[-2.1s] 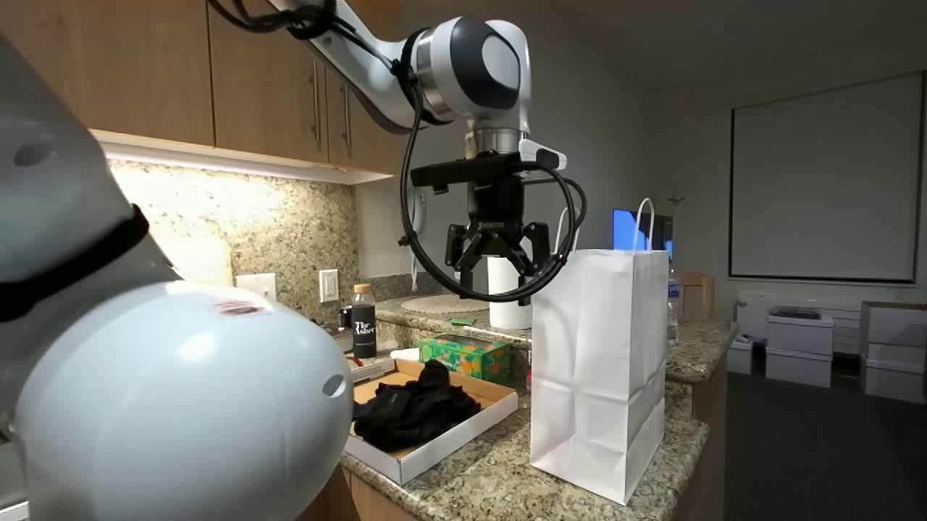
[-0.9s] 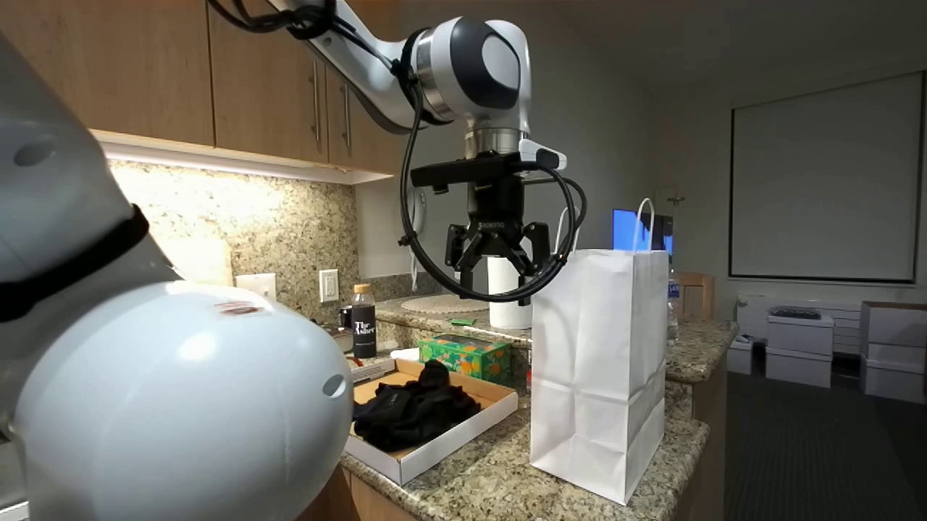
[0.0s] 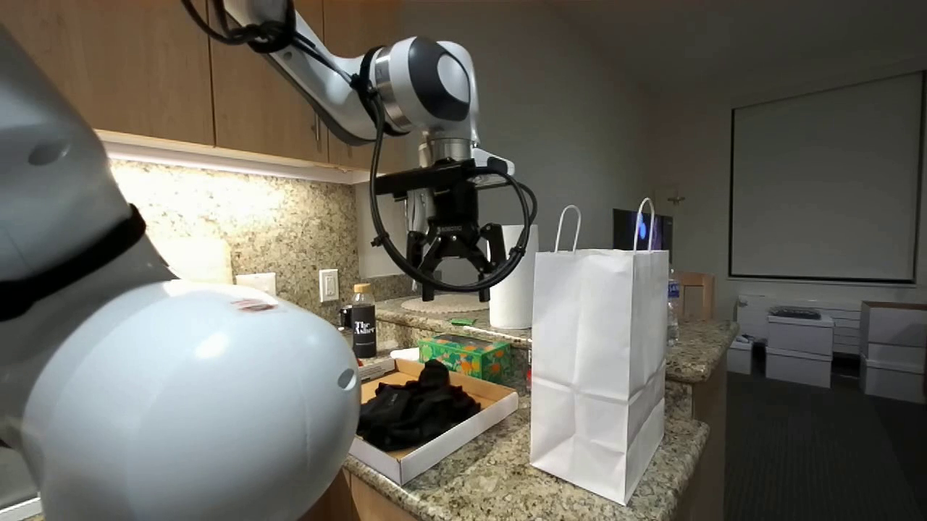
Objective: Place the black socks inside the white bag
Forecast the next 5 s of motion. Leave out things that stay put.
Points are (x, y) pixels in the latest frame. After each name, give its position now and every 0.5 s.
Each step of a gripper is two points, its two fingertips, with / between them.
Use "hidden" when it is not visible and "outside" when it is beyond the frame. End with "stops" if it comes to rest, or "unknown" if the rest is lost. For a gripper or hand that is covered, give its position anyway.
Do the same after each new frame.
small black sock: (391, 401) (391, 401) (391, 401) (391, 401) (391, 401) (391, 401) (391, 401) (394, 402) (396, 402) (392, 397) (387, 353)
gripper: (485, 302)/(433, 302) (425, 294)/(380, 290) (417, 299)/(373, 294) (417, 301)/(374, 297) (423, 323)/(382, 321) (429, 354)/(391, 352) (416, 392)/(379, 388) (420, 412)/(391, 407) (405, 412)/(393, 410) (395, 407)/(391, 407) (390, 363)/(385, 362)

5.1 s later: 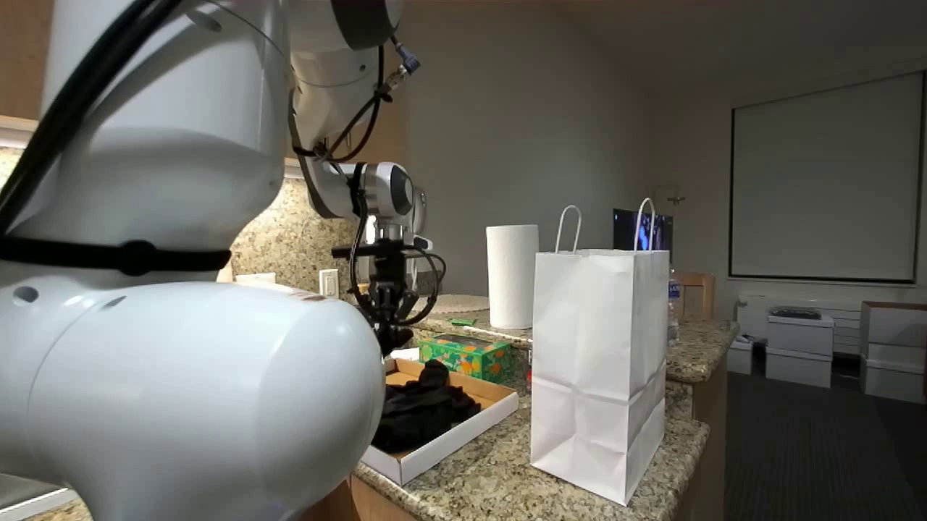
small black sock: (385, 342) (434, 257) (483, 172) (563, 163) (616, 177) (623, 218) hidden hidden hidden hidden hidden
gripper: (390, 341)/(385, 342) (403, 247)/(398, 248) (483, 160)/(477, 162) (595, 130)/(589, 132) (624, 174)/(618, 175) (630, 188)/(615, 191) (628, 156)/(590, 167) (528, 148)/(487, 159) (456, 222)/(419, 228) (446, 310)/(411, 310) (447, 372)/(415, 366)

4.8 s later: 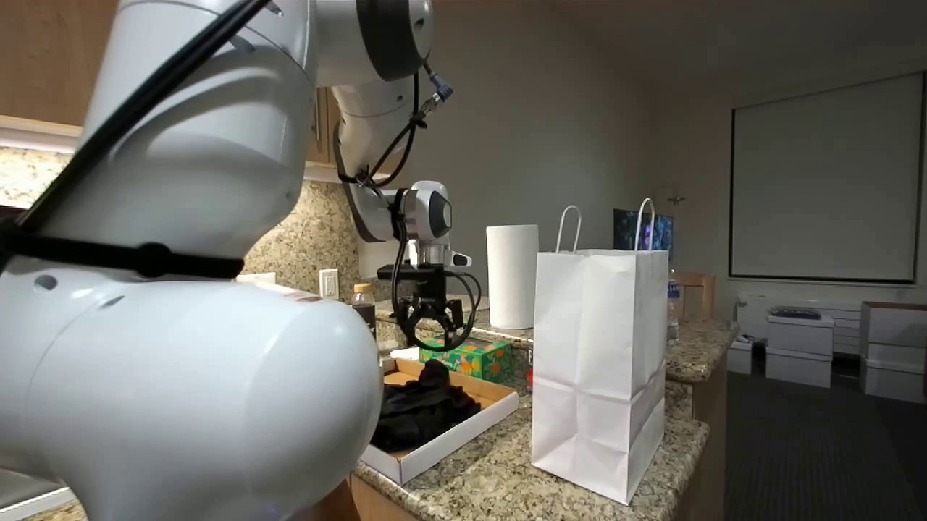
bunch of black socks: (424, 412) (425, 415) (430, 415) (431, 410) (428, 358) (428, 272) (452, 201) (462, 198) (463, 186) (474, 173) (526, 157)
black ankle sock: (408, 430) (408, 431) (412, 432) (415, 430) (418, 380) (425, 294) (449, 231) (449, 273) (451, 346) (452, 405) (452, 405)
gripper: (447, 349)/(413, 346) (447, 404)/(418, 394) (447, 423)/(427, 414) (443, 414)/(436, 411) (432, 357)/(425, 356) (436, 256)/(429, 257) (461, 182)/(453, 184) (468, 185)/(460, 186) (464, 192)/(456, 194) (478, 150)/(470, 152) (545, 118)/(535, 121)

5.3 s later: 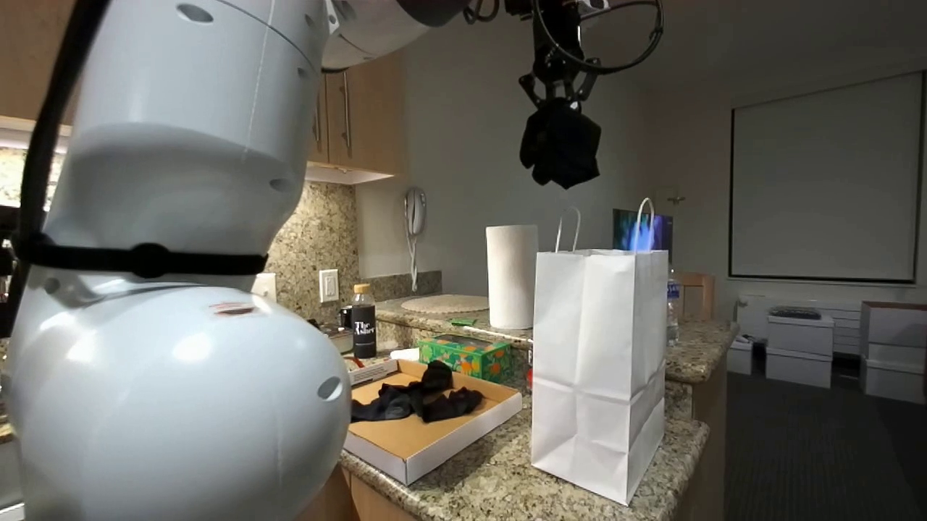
bunch of black socks: (561, 146) (576, 180) (588, 202) (598, 180) (608, 177) (615, 188) (621, 199) (617, 210) hidden hidden hidden
gripper: (569, 129)/(558, 131) (586, 168)/(575, 169) (600, 191)/(588, 191) (612, 159)/(601, 158) (622, 152)/(610, 150) (630, 182)/(618, 180) (643, 189)/(631, 189) (627, 189)/(616, 192) (611, 202)/(594, 208) (621, 193)/(579, 207) (589, 163)/(539, 174)

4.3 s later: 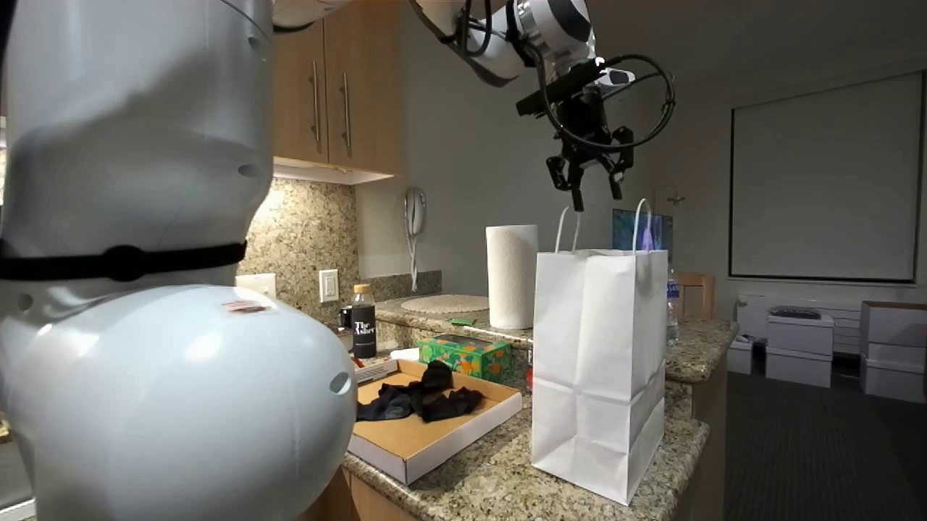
bluish-black sock: (377, 407) (377, 407) (377, 407) (377, 407) (377, 407) (377, 407) (377, 407) (378, 407) (386, 405) (396, 396) (428, 331)
gripper: (617, 199)/(583, 210) (609, 174)/(559, 188) (524, 171)/(478, 176) (435, 237)/(394, 237) (408, 317)/(368, 315) (404, 363)/(367, 361) (408, 389)/(371, 388) (407, 410)/(377, 409) (403, 410)/(392, 409) (402, 391)/(397, 391) (424, 308)/(419, 309)

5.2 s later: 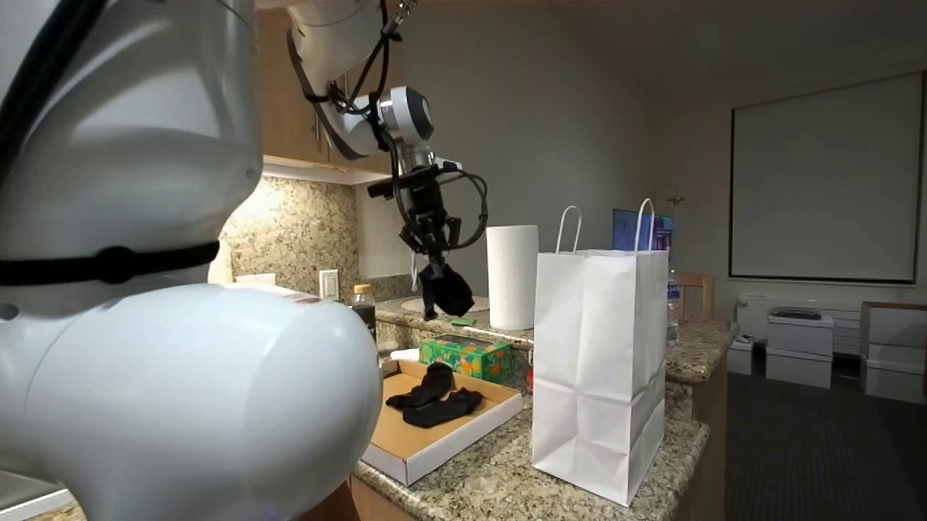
bluish-black sock: (446, 292) (521, 199) (595, 142) (615, 163) (610, 210) hidden hidden hidden hidden hidden hidden
gripper: (444, 268)/(438, 270) (517, 170)/(511, 173) (592, 105)/(585, 109) (616, 130)/(608, 134) (614, 185)/(606, 187) (622, 180)/(587, 190) (570, 139)/(521, 152) (480, 195)/(437, 198) (446, 278)/(409, 275) (439, 346)/(409, 337) (434, 393)/(406, 382)

